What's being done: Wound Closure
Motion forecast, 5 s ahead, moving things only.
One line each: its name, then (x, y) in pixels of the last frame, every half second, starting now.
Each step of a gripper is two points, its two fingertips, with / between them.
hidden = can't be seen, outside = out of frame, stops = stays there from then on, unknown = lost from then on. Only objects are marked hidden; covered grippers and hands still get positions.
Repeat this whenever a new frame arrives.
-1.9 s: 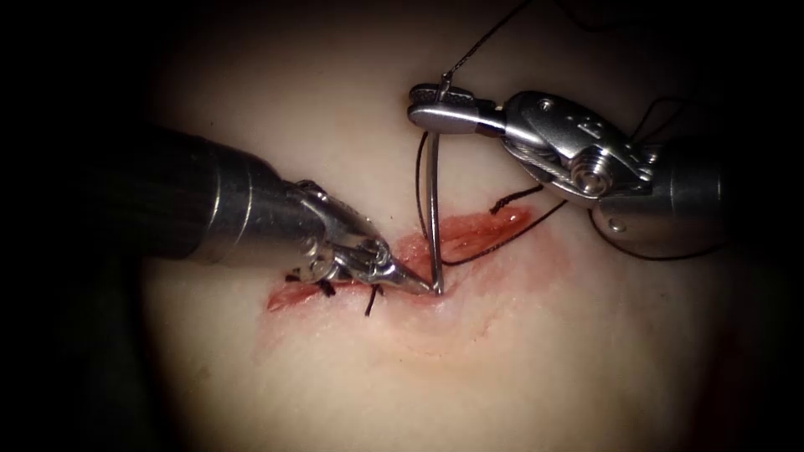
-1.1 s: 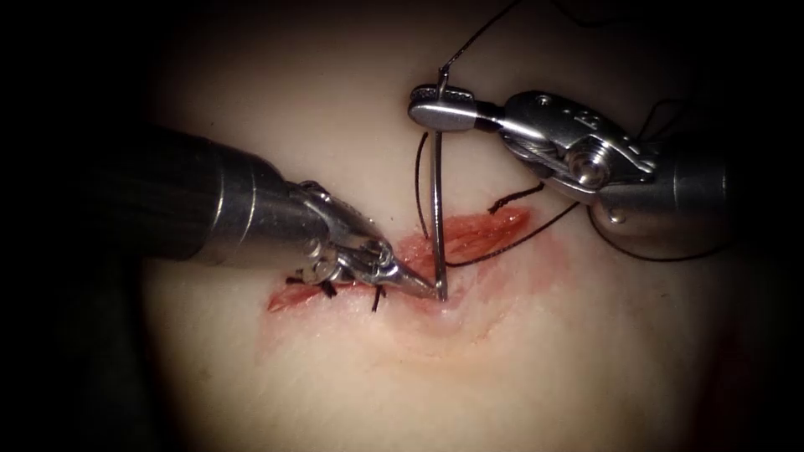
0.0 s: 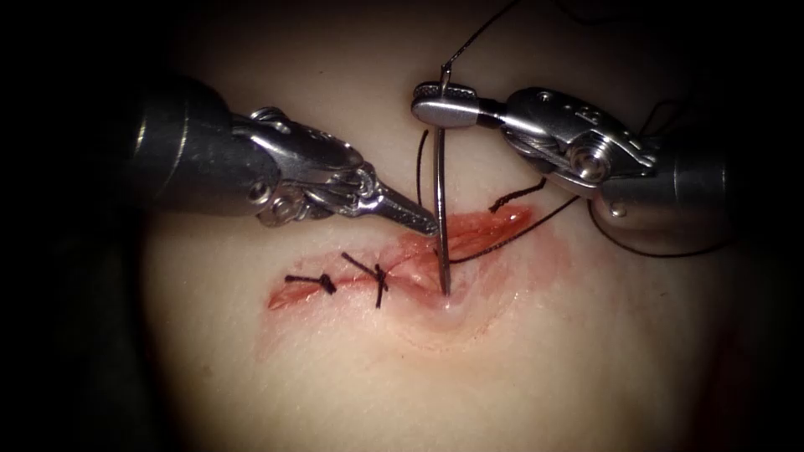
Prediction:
curved suture needle: (441, 182) (441, 181) (437, 183) (439, 183) (441, 183) (444, 185) (448, 187) (448, 189) (445, 192) (446, 195) (445, 200)
left gripper: (438, 226)/(433, 235) (448, 365)/(443, 375) (447, 333)/(442, 343) (443, 323)/(438, 333) (438, 319)/(433, 329) (430, 325)/(425, 335) (422, 330)/(417, 342) (421, 336)/(416, 347) (431, 342)/(426, 352) stops
right gripper: (415, 90)/(412, 109) (415, 89)/(412, 107) (411, 90)/(408, 109) (410, 91)/(407, 109) (411, 92)/(408, 110) (415, 94)/(412, 112) (420, 96)/(416, 114) (421, 98)/(417, 116) (420, 100)/(415, 117) (419, 105)/(414, 122) (417, 109)/(412, 127)

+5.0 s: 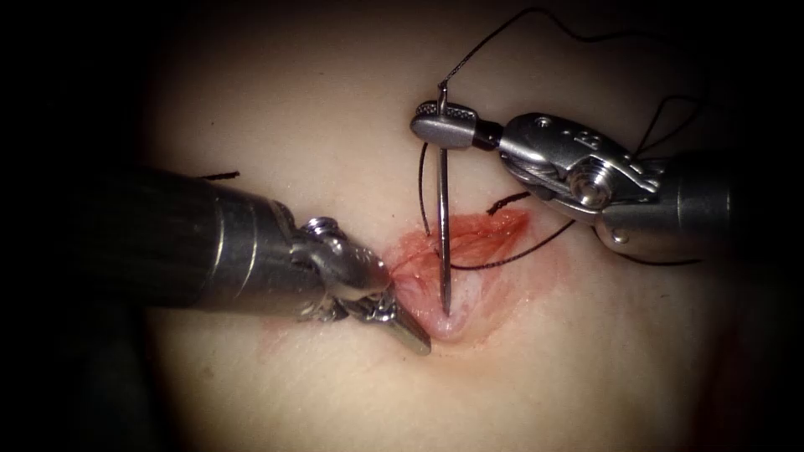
curved suture needle: (445, 200) (446, 171) (455, 136) (451, 144) (446, 152) (442, 161) (440, 174) (440, 188) (441, 195) (442, 200) (442, 204)
black suture thread: (598, 153) (602, 141) (608, 129) (607, 133) (606, 137) (605, 141) (603, 149) (602, 153) stops
left gripper: (431, 344)/(426, 354) (431, 336)/(426, 348) (416, 328)/(411, 338) (416, 327)/(411, 337) (417, 326)/(412, 336) (417, 325)/(412, 335) (417, 325)/(412, 335) (421, 324)/(416, 334) (431, 325)/(426, 335) stops
right gripper: (417, 109)/(412, 127) (428, 64)/(422, 84) (464, 19)/(454, 44) (457, 33)/(447, 58) (450, 46)/(441, 72) (443, 60)/(435, 87) (438, 80)/(429, 107) (431, 97)/(423, 124) (432, 98)/(426, 125) (430, 106)/(424, 131) (428, 109)/(422, 132)

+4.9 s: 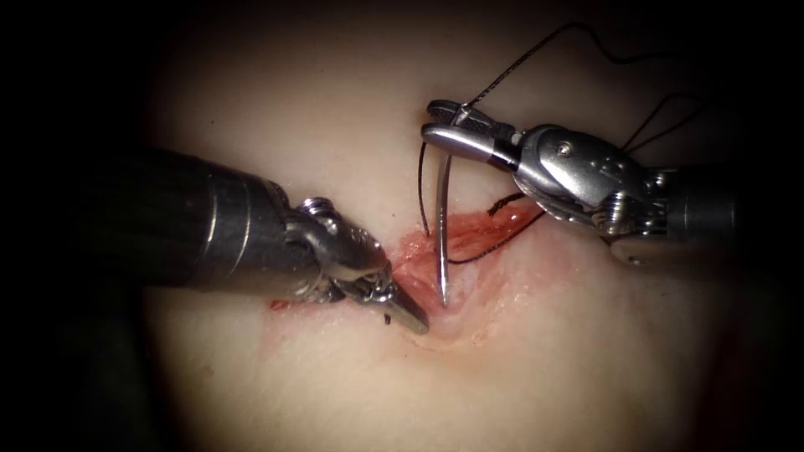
curved suture needle: (442, 203) (443, 208) (445, 217) (446, 216) (445, 218) (445, 225) (446, 226) (448, 221) (450, 216) (451, 212) (451, 209)
left gripper: (428, 324)/(423, 334) (428, 323)/(423, 333) (432, 319)/(427, 329) (435, 314)/(430, 324) (433, 316)/(428, 326) (432, 315)/(426, 325) (432, 321)/(426, 331) (435, 338)/(430, 349) (438, 356)/(433, 367) (438, 357)/(433, 368) (438, 349)/(433, 359)
right gripper: (428, 108)/(422, 132) (427, 112)/(422, 134) (427, 122)/(422, 146) (436, 117)/(428, 138) (436, 121)/(428, 141) (435, 127)/(428, 146) (436, 128)/(428, 147) (438, 122)/(431, 141) (440, 116)/(434, 134) stops

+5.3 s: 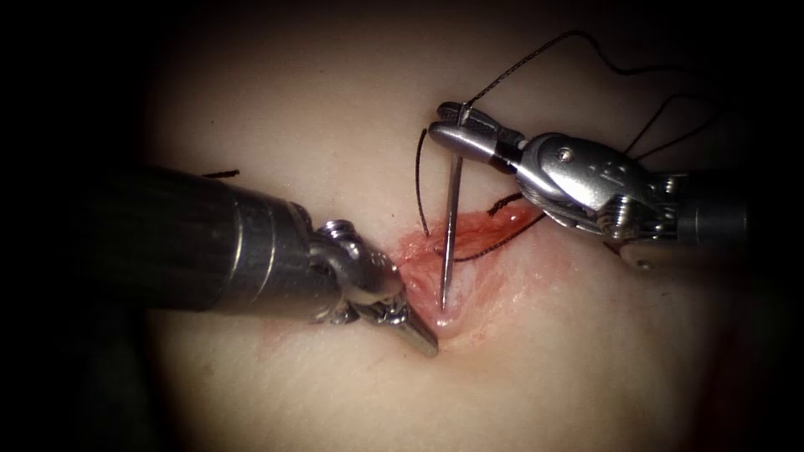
curved suture needle: (451, 208) (447, 219) (442, 231) (442, 235) (442, 235) (442, 236) (448, 226) (455, 206) (456, 196) (447, 207) (441, 216)
left gripper: (438, 345)/(433, 355) (440, 339)/(435, 350) (440, 335)/(434, 346) (424, 314)/(419, 324) (418, 322)/(413, 331) (421, 351)/(415, 360) (426, 376)/(421, 387) (437, 357)/(432, 368) (444, 330)/(439, 340) (449, 322)/(444, 332) (447, 319)/(442, 330)
right gripper: (438, 110)/(431, 131) (432, 121)/(423, 142) (427, 133)/(419, 153) (427, 138)/(419, 159) (427, 140)/(420, 160) (427, 140)/(420, 161) (433, 129)/(425, 149) (439, 105)/(431, 125) (439, 94)/(430, 115) (428, 111)/(419, 134) (421, 123)/(412, 147)

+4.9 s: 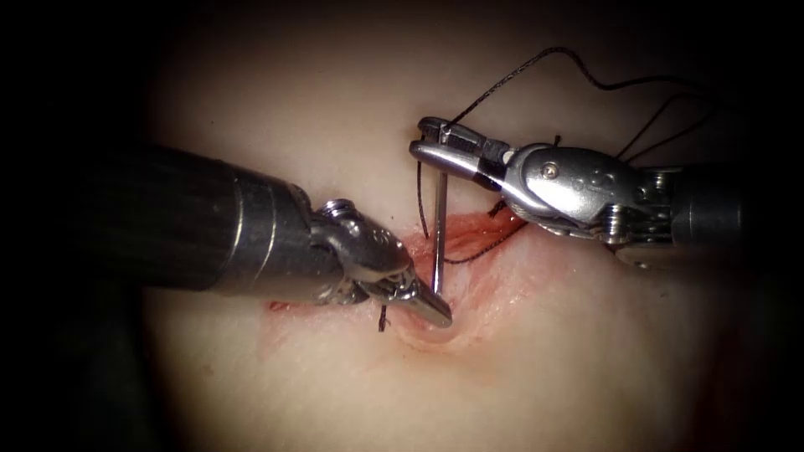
curved suture needle: (441, 216) (443, 215) (455, 180) (469, 151) (460, 159) (457, 167) (456, 166) (457, 143) (435, 165) (432, 182) (430, 199)
black suture thread: (594, 163) (595, 161) (601, 145) (607, 135) (605, 137) (604, 140) (603, 140) (604, 135) (598, 142) (595, 148) (590, 154)
left gripper: (452, 315)/(447, 326) (426, 335)/(421, 345) (398, 277)/(387, 343) (431, 243)/(419, 319) (411, 227)/(411, 268) (421, 290)/(418, 315) (435, 337)/(431, 350) (459, 323)/(455, 334) (438, 308)/(434, 320) (430, 304)/(425, 315) (423, 300)/(418, 312)
right gripper: (420, 124)/(411, 148) (425, 119)/(416, 143) (443, 75)/(433, 99) (467, 37)/(456, 61) (454, 51)/(444, 75) (451, 60)/(442, 85) (450, 61)/(441, 86) (451, 40)/(441, 65) (428, 67)/(418, 92) (418, 86)/(409, 112) (408, 106)/(401, 132)

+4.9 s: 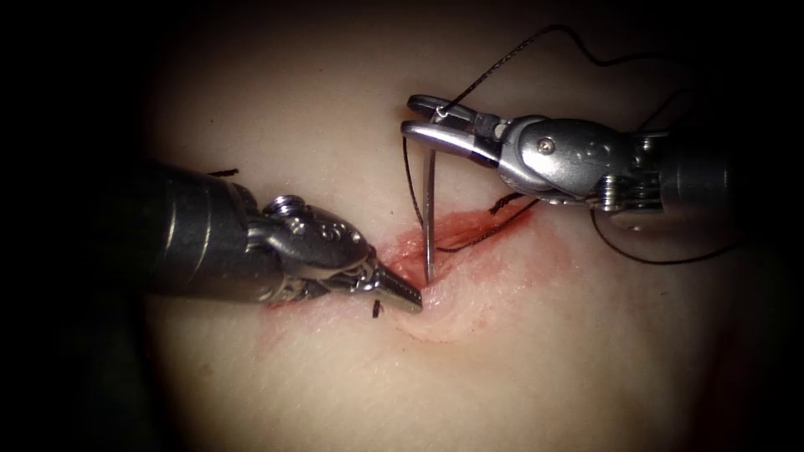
curved suture needle: (430, 196) (430, 209) (432, 210) (435, 200) (437, 203) (439, 205) (442, 208) (444, 212) (443, 218) (448, 217) (450, 216)
left gripper: (423, 300)/(418, 311) (422, 305)/(417, 317) (423, 323)/(418, 334) (427, 328)/(422, 339) stops
right gripper: (410, 102)/(402, 128) (402, 121)/(397, 147) (405, 124)/(400, 148) (412, 111)/(407, 133) (416, 113)/(410, 134) (420, 116)/(414, 135) (424, 119)/(418, 137) (426, 125)/(421, 142) (425, 133)/(420, 149) (431, 133)/(426, 148) (432, 132)/(428, 147)

